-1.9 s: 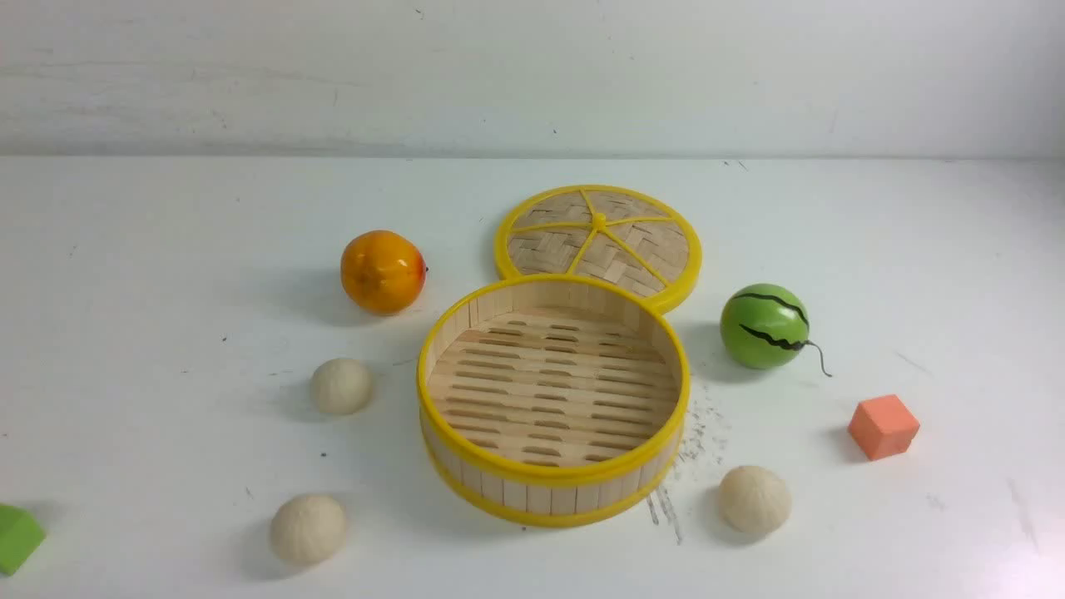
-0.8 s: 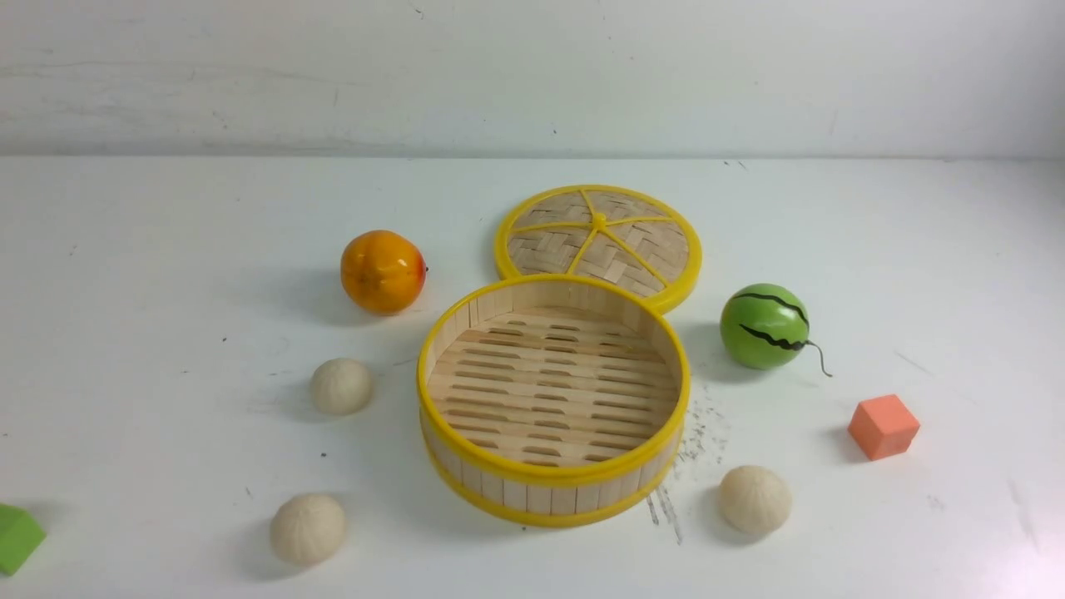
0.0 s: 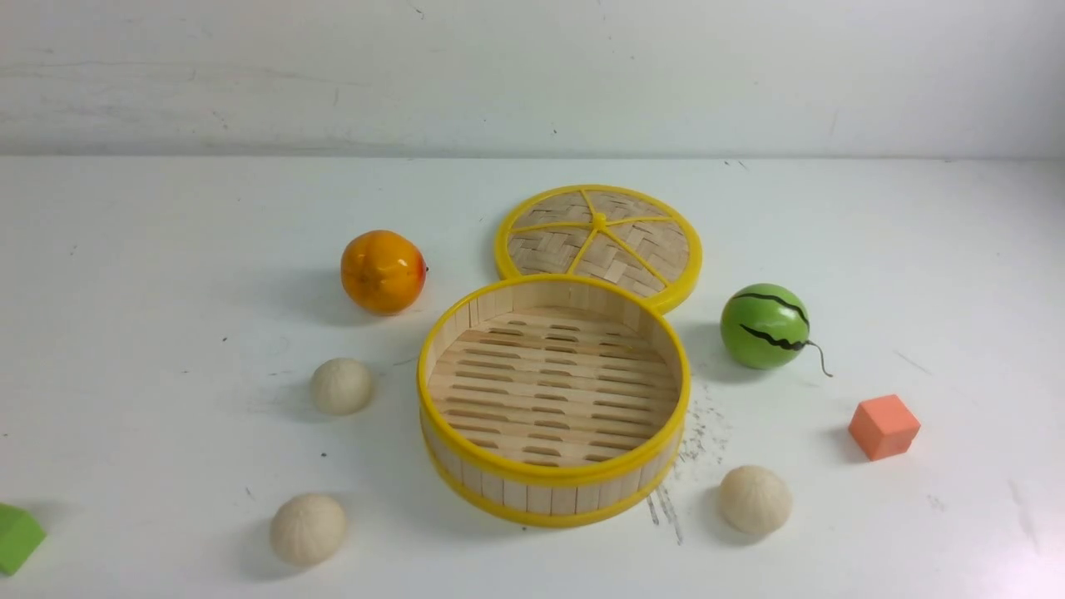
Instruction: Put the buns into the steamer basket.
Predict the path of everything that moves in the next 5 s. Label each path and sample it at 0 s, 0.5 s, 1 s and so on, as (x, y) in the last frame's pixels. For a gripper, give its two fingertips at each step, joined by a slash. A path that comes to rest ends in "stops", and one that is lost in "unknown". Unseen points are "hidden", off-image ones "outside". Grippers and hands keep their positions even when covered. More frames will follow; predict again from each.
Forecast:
white bun: (341, 386) (341, 386) (341, 386) (341, 386) (341, 386) (339, 386) (337, 386) (343, 353) (354, 297) (534, 283) (519, 366)
robot's left gripper: outside outside outside outside (189, 324)/(205, 322) (256, 329)/(330, 322) (337, 361)/(397, 365) (320, 363)/(372, 367) (353, 337)/(354, 337) (549, 260)/(550, 260) (525, 342)/(563, 353)

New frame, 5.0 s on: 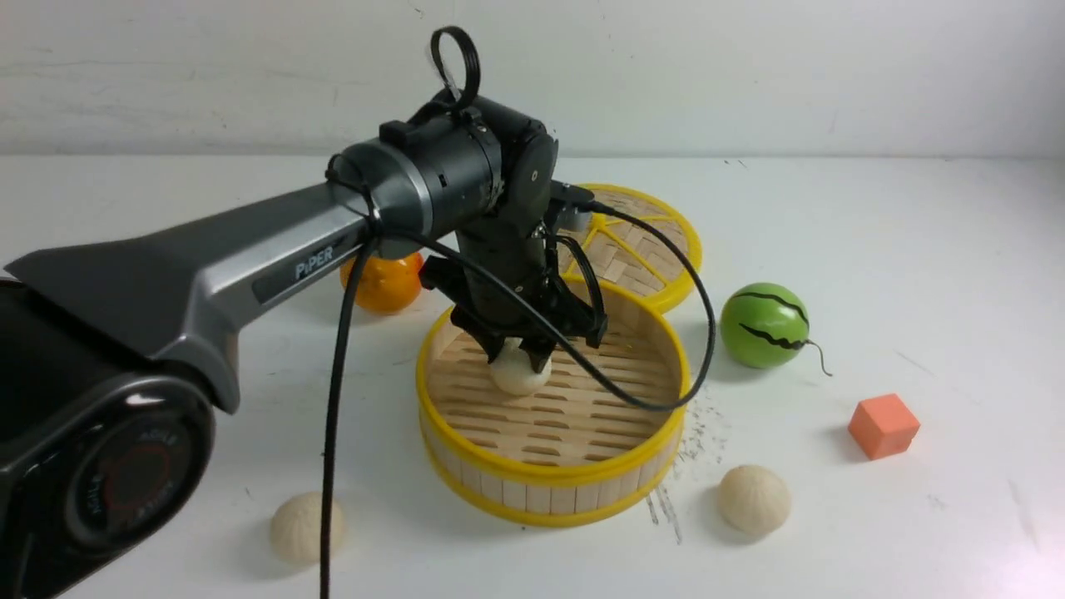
white bun: (308, 527) (308, 527) (308, 527) (308, 527) (310, 530) (327, 476) (505, 365) (544, 416) (542, 434) stops
robot's left gripper: (525, 342)/(563, 353) (499, 310)/(566, 322) (350, 282)/(416, 290) (280, 518)/(345, 524) (292, 496)/(353, 502) (332, 473)/(334, 473) (558, 289)/(559, 290) (554, 416)/(580, 426) (541, 327)/(600, 347) (445, 156)/(490, 165) (255, 336)/(255, 336)

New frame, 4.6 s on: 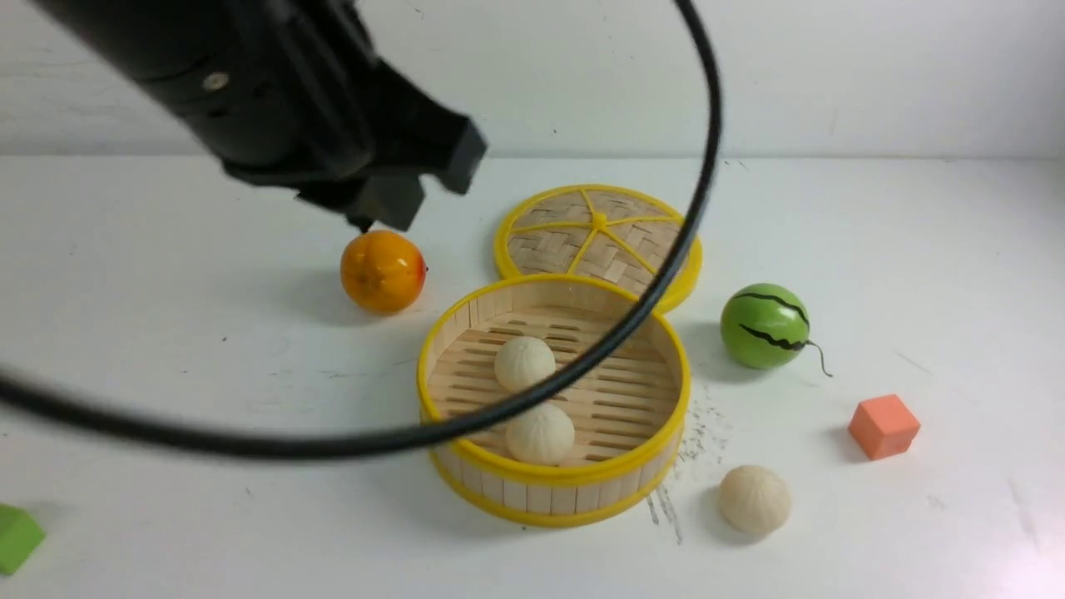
white bun: (754, 499) (754, 499) (754, 499) (754, 499) (754, 499) (754, 499) (754, 499) (755, 500) (751, 474) (735, 403) (670, 389)
robot's left gripper: (401, 178)/(432, 185) (217, 404)/(217, 404) (150, 594)/(150, 594) (161, 573)/(161, 573) stops
robot's right gripper: outside outside outside outside outside (1057, 403)/(1059, 402) (846, 469)/(852, 463) (723, 466)/(771, 429) (740, 486)/(763, 468) (745, 430)/(747, 429) (609, 339)/(611, 338)

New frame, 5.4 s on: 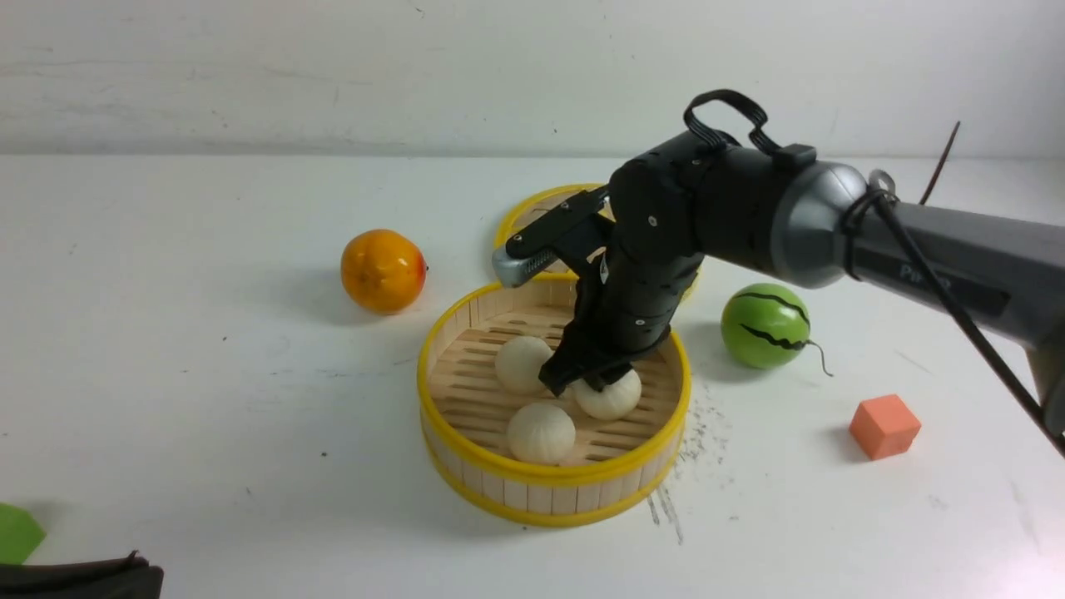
robot's right gripper: (582, 383)/(601, 368) (619, 309)/(656, 282) (794, 196)/(794, 196) (1012, 312)/(1014, 311) outside outside outside outside outside outside outside

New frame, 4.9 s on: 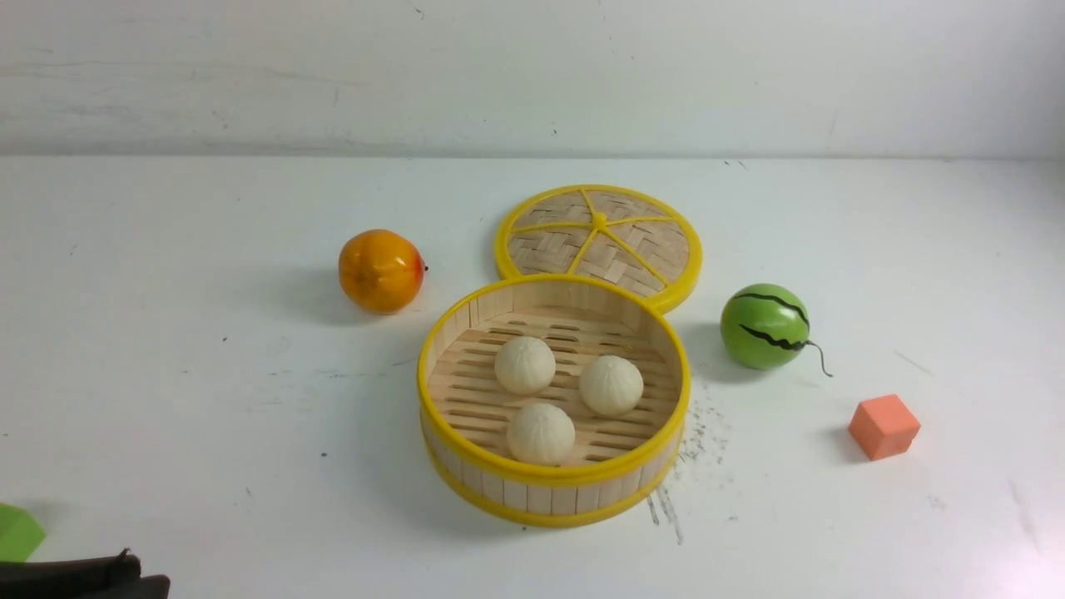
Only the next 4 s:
robot's left gripper: (145, 570)/(169, 586) (141, 566)/(166, 583) (134, 528)/(134, 528) outside outside stops

